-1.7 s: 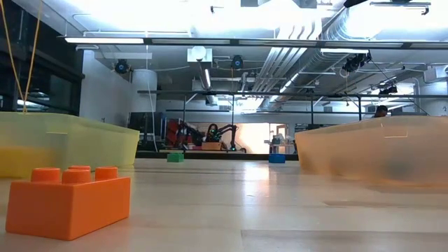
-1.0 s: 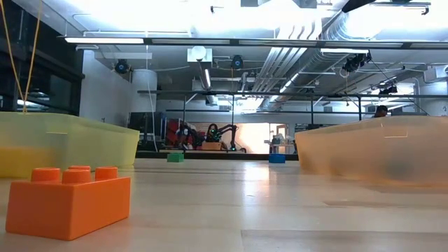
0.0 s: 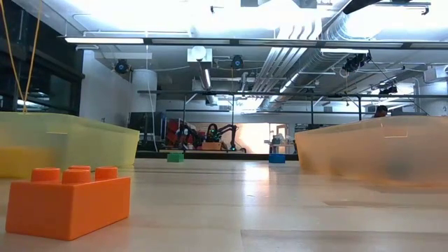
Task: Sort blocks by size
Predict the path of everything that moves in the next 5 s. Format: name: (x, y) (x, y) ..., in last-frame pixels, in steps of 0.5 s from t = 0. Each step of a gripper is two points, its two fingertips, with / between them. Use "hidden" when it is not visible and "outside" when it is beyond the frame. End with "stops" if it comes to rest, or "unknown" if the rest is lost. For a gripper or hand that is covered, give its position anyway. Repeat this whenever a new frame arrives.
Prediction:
orange block: (69, 202) (69, 202) (69, 202) (69, 202) (69, 202) (69, 202) (69, 202) (69, 202) (150, 162) (253, 112) (314, 82)
robot's left gripper: outside outside (232, 30)/(234, 18) (351, 78)/(360, 69) (334, 84)/(361, 54) (291, 39)/outside (139, 77)/outside (128, 176)/outside (122, 216)/outside (263, 134)/(268, 135) (323, 78)/(330, 72)
robot's right gripper: outside/(345, 12) outside/(346, 4) outside outside outside outside outside outside outside outside outside

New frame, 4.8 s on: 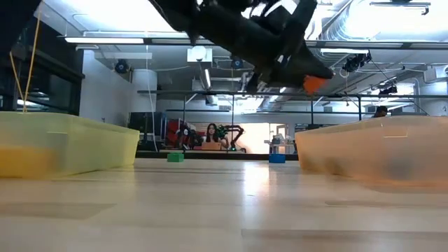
blue block: (277, 158) (277, 158) (277, 158) (277, 158) (277, 158) (277, 158) (278, 158) (288, 122) hidden hidden hidden
robot's left gripper: (320, 85)/(327, 79) (327, 72)/(342, 58) (275, 78)/(290, 53) (192, 66)/(199, 31) (193, 59)/(201, 25) (193, 59)/(201, 24) (193, 57)/(200, 20) (194, 54)/(199, 16) (193, 60)/(199, 26) (191, 66)/(197, 34) (167, 120)/(187, 112)
robot's right gripper: outside outside outside (276, 25)/(297, 42) (273, 122)/(293, 125) (269, 151)/(288, 152) (270, 165)/(288, 164) (278, 140)/(285, 140) (328, 103)/(338, 105) (342, 120)/(367, 120) (302, 101)/(326, 107)

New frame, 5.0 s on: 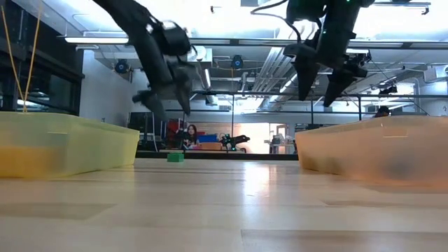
green block: (176, 157) (199, 134) (222, 111) (240, 92) hidden hidden hidden hidden hidden hidden hidden
robot's left gripper: (167, 120)/(187, 112) (170, 156)/(192, 154) (178, 160)/(183, 159) (253, 83)/(256, 77) (314, 82)/(318, 76) (325, 110)/(341, 91) (273, 48)/(278, 19) (226, 37)/(231, 7) (225, 36)/(230, 4) (226, 33)/outside (227, 26)/outside
robot's right gripper: (302, 101)/(326, 107) (302, 101)/(325, 107) (301, 101)/(322, 106) (274, 59)/(292, 77) (289, 3)/(302, 27) (289, 6)/(302, 27) (337, 102)/(361, 101) (352, 145)/(369, 139) (352, 160)/(373, 153) (343, 163)/(365, 159) (338, 163)/(356, 160)

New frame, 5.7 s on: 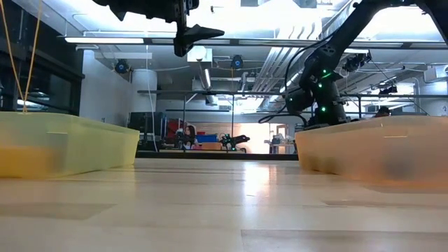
robot's left gripper: (225, 33)/outside (219, 15)/outside outside (168, 0)/outside (160, 2)/outside (135, 1)/outside (129, 21)/(129, 20) (134, 42)/(134, 41) (129, 42)/(128, 42) (119, 67)/(119, 67) (118, 65)/(118, 65)
robot's right gripper: (341, 163)/(354, 159) (347, 159)/(353, 157) (329, 106)/(337, 108) (334, 98)/(349, 102) (331, 97)/(348, 104) (317, 92)/(334, 101) (315, 82)/(330, 96) (364, 92)/(369, 103) (332, 36)/(332, 36) (342, 76)/(342, 76) (357, 99)/(357, 99)

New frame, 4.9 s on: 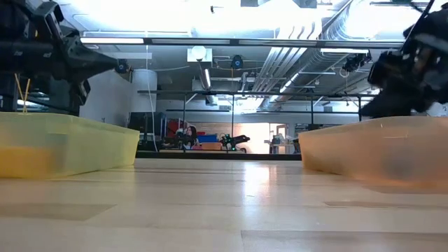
robot's right gripper: (362, 117)/(362, 117) (358, 43)/(358, 44) (363, 47)/(363, 47) (363, 56)/(363, 56) (362, 59)/(362, 59) stops

